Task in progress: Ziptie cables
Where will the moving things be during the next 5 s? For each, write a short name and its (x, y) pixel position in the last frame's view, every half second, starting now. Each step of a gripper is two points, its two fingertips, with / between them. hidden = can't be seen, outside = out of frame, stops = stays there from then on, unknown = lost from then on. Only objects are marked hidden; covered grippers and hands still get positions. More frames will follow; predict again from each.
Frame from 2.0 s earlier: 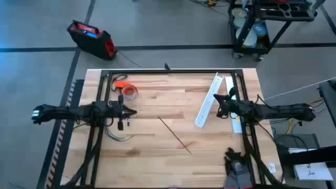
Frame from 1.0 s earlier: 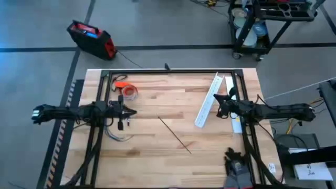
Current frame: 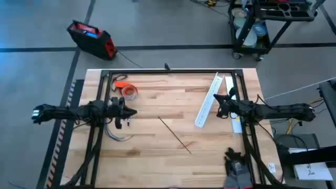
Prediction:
left gripper: (137, 111)/(137, 112) (138, 110)/(138, 112) (140, 113)/(139, 115) (131, 115)/(130, 117) (128, 118)/(123, 121) (128, 117)/(122, 121) (128, 117)/(122, 121) (129, 117)/(123, 122) (130, 117)/(125, 122) (129, 118)/(126, 121) (128, 117)/(127, 119)

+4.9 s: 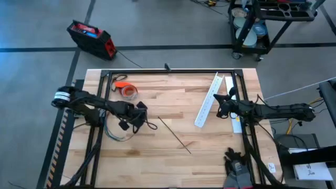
multicolored cable bundle: (114, 125) (115, 124) (123, 125) (141, 122) (157, 130) (162, 133) (162, 133) (162, 133) (163, 133) (161, 131) (159, 129)
left gripper: (128, 118)/(126, 120) (130, 115)/(129, 117) (146, 112)/(145, 114) (157, 105)/(157, 107) (149, 103)/(149, 105) (149, 119)/(149, 120) (163, 126)/(162, 131) (169, 144)/(165, 151) (167, 148)/(166, 150) (165, 142)/(164, 145) (162, 137)/(162, 139)
right gripper: (214, 94)/(213, 96) (214, 94)/(213, 96) (214, 94)/(213, 96) (214, 94)/(213, 96) (214, 94)/(213, 96) (212, 96)/(211, 98) (211, 96)/(211, 97) (211, 96)/(210, 98) (211, 96)/(210, 98) (208, 100)/(208, 102) (206, 104)/(206, 106)

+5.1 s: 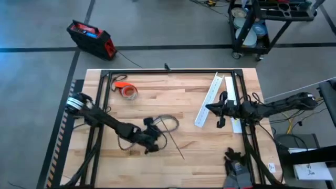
multicolored cable bundle: (159, 129) (158, 128) (157, 128) (155, 128) (152, 129) (151, 131) (150, 130) (150, 130) (150, 130) (151, 128) (154, 122)
left gripper: (162, 136)/(161, 138) (160, 132)/(160, 134) (158, 129)/(158, 131) (157, 125)/(158, 128) (157, 122)/(158, 125) (151, 119)/(151, 126) (158, 124)/(159, 131) (154, 124)/(154, 130) (155, 124)/(155, 129) (157, 120)/(157, 122) (156, 107)/(157, 109)
right gripper: (205, 105)/(205, 107) (185, 113)/(186, 115) (165, 120)/(166, 124) (154, 124)/(155, 128) (154, 122)/(155, 124) (156, 127)/(157, 128) (152, 125)/(152, 127) (154, 125)/(154, 126) (155, 124)/(155, 126) (158, 121)/(158, 126) (165, 114)/(166, 123)

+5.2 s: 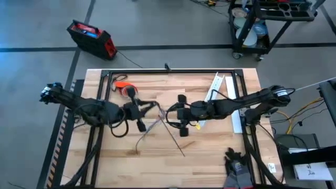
multicolored cable bundle: (155, 120) (144, 97) (134, 96) (135, 97) (135, 98) (135, 98) (134, 97) (134, 97) (133, 96) (133, 96) (144, 104)
black zip tie: (172, 136) (172, 136) (172, 136) (172, 136) (175, 131) (178, 127) (178, 127) (178, 125) (172, 126) (166, 130) (169, 129)
left gripper: (156, 102)/(156, 104) (138, 81)/(139, 83) (126, 75)/(127, 77) (127, 77)/(128, 79) (126, 78)/(127, 80) (124, 79)/(125, 81) (123, 80)/(124, 83) (123, 81)/(124, 83) (121, 80)/(122, 82) (124, 80)/(125, 82) (134, 89)/(135, 91)
right gripper: (167, 111)/(169, 122) (169, 121)/(169, 130) (170, 124)/(166, 131) (168, 127)/(166, 130) (169, 125)/(166, 129) (167, 122)/(164, 128) (164, 121)/(163, 124) (161, 119)/(161, 121) (152, 116)/(151, 118) (148, 110)/(148, 112) (162, 105)/(161, 107)

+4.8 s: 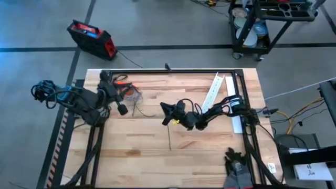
multicolored cable bundle: (136, 98) (155, 113) (167, 122) (176, 122) (163, 123) (162, 121) (174, 127) (185, 133) (185, 134) (180, 132) (176, 130)
black zip tie: (169, 130) (170, 128) (168, 127) (169, 127) (169, 128) (169, 128) (170, 128) (170, 129) (174, 129) (169, 127) (157, 128)
left gripper: (131, 83)/(132, 86) (139, 97)/(139, 100) (159, 106)/(159, 109) (169, 112)/(168, 115) (146, 110)/(145, 112) (167, 113)/(167, 115) (164, 111)/(164, 113) (160, 109)/(160, 111) (155, 118)/(155, 120) (152, 113)/(152, 115) (148, 109)/(147, 111)
right gripper: (161, 102)/(160, 104) (163, 110)/(163, 111) (163, 112)/(162, 114) (162, 113)/(162, 114) (162, 114)/(161, 116) (162, 114)/(161, 116) (162, 115)/(161, 117) (162, 116)/(161, 118) (162, 118)/(162, 120) (154, 114)/(153, 116) (157, 114)/(156, 115)

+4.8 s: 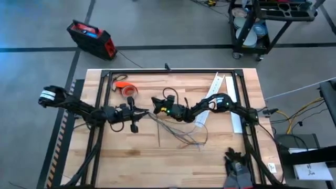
black zip tie: (158, 128) (156, 128) (153, 128) (154, 132) (158, 137) (165, 141) (175, 147) stops
left gripper: (149, 110)/(149, 112) (146, 107)/(146, 110) (145, 106)/(145, 109) (147, 111)/(147, 113) (148, 109)/(148, 112) (149, 106)/(150, 110) (152, 105)/(153, 112) (150, 106)/(152, 113) (147, 100)/(151, 110) (147, 100)/(149, 111) (166, 114)/(168, 125)
right gripper: (155, 112)/(154, 113) (160, 117)/(159, 118) (166, 126)/(166, 127) (169, 123)/(169, 125) (166, 121)/(166, 123) (163, 124)/(163, 126) (163, 126)/(163, 128) (168, 123)/(168, 124) (171, 122)/(170, 124) (173, 119)/(172, 121) (171, 119)/(171, 121)

